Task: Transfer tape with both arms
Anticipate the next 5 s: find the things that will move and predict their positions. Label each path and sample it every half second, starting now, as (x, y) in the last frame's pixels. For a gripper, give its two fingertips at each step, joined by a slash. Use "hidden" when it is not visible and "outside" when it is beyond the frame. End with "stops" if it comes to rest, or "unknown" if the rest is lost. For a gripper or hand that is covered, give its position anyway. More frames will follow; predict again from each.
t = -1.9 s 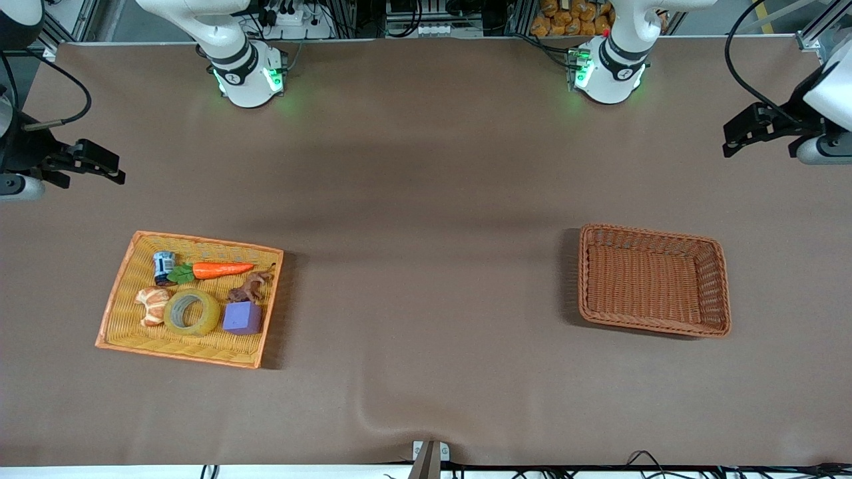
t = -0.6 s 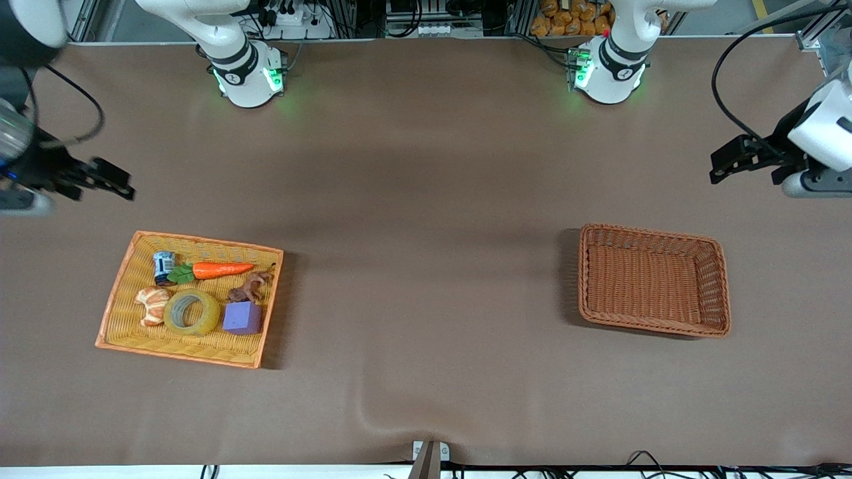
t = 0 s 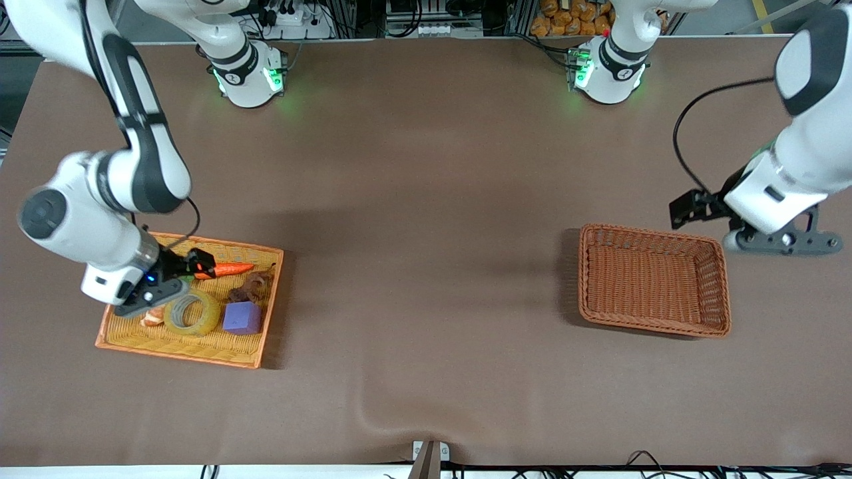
yellow tape roll: (193, 311) (193, 311) (193, 311) (193, 311) (182, 311) (194, 303) (344, 264) (404, 252) (431, 251) (454, 250) (454, 250)
robot's left gripper: (676, 224)/(729, 226) (668, 238)/(721, 241) (645, 238)/(696, 243) (600, 250)/(648, 258) (586, 247)/(633, 256) (568, 250)/(614, 259) (530, 241)/(577, 248) (528, 249)/(574, 256) (533, 255)/(579, 262) (528, 262)/(573, 269) (472, 264)/(513, 269)
robot's right gripper: (171, 290)/(210, 273) (179, 310)/(213, 289) (183, 309)/(215, 290) (200, 303)/(213, 296) (201, 300)/(208, 295) (219, 283)/(228, 279) (350, 249)/(359, 247) (446, 242)/(454, 241) (460, 250)/(468, 249) (414, 260)/(449, 260) (269, 250)/(311, 250)

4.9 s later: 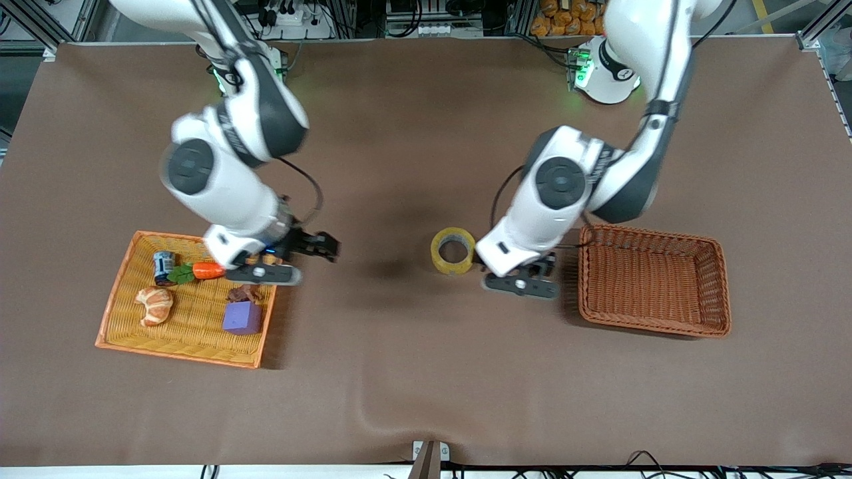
yellow tape roll: (454, 250) (454, 250) (454, 250) (455, 251) (461, 260) (542, 261) (633, 264) (634, 281) stops
robot's left gripper: (486, 267)/(528, 274) (462, 253)/(499, 256) (461, 247)/(496, 251) (466, 250)/(487, 252) (474, 256)/(482, 256) (555, 259)/(564, 259) (657, 264)/(666, 265) (652, 282)/(661, 283) (665, 291)/(698, 298) (693, 266)/(738, 276) (743, 214)/(799, 226)
robot's right gripper: (293, 258)/(333, 258) (171, 224)/(215, 222) (74, 188)/(124, 188) (40, 169)/(90, 174) (36, 170)/(88, 172) (36, 169)/(88, 172) (35, 169)/(87, 172) (29, 169)/(82, 171) stops

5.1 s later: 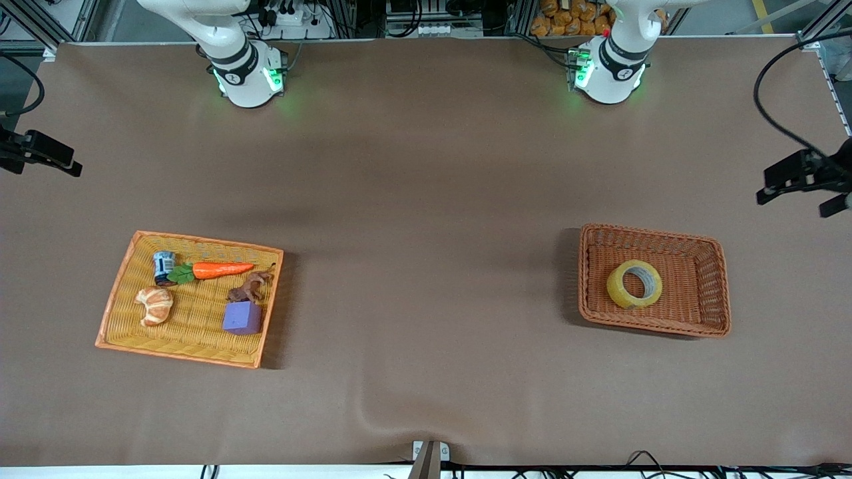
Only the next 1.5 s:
robot's left gripper: (759, 201)/(818, 212) (767, 172)/(826, 177) (756, 167)/(813, 169) (739, 175)/(795, 174)

